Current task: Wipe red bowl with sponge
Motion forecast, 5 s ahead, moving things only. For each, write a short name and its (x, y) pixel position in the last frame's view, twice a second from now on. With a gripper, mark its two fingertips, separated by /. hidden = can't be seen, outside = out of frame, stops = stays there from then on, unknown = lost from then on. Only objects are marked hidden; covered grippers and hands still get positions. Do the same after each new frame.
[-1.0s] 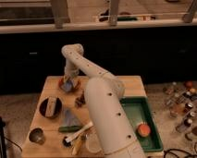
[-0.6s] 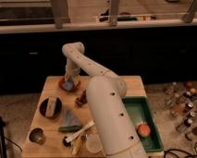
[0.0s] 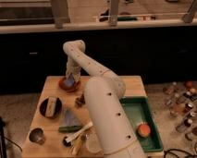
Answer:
blue sponge: (70, 81) (68, 81) (65, 81) (68, 83) (71, 83) (70, 81) (68, 82) (66, 84) (66, 85) (67, 84) (66, 83)
robot's right gripper: (73, 82)/(72, 82) (72, 82)/(71, 81) (69, 83)/(68, 82) (71, 85)/(70, 85) (74, 84)/(73, 83) (74, 81)/(73, 81) (72, 82)/(71, 82) (68, 86)/(67, 85) (70, 86)/(69, 85) stops

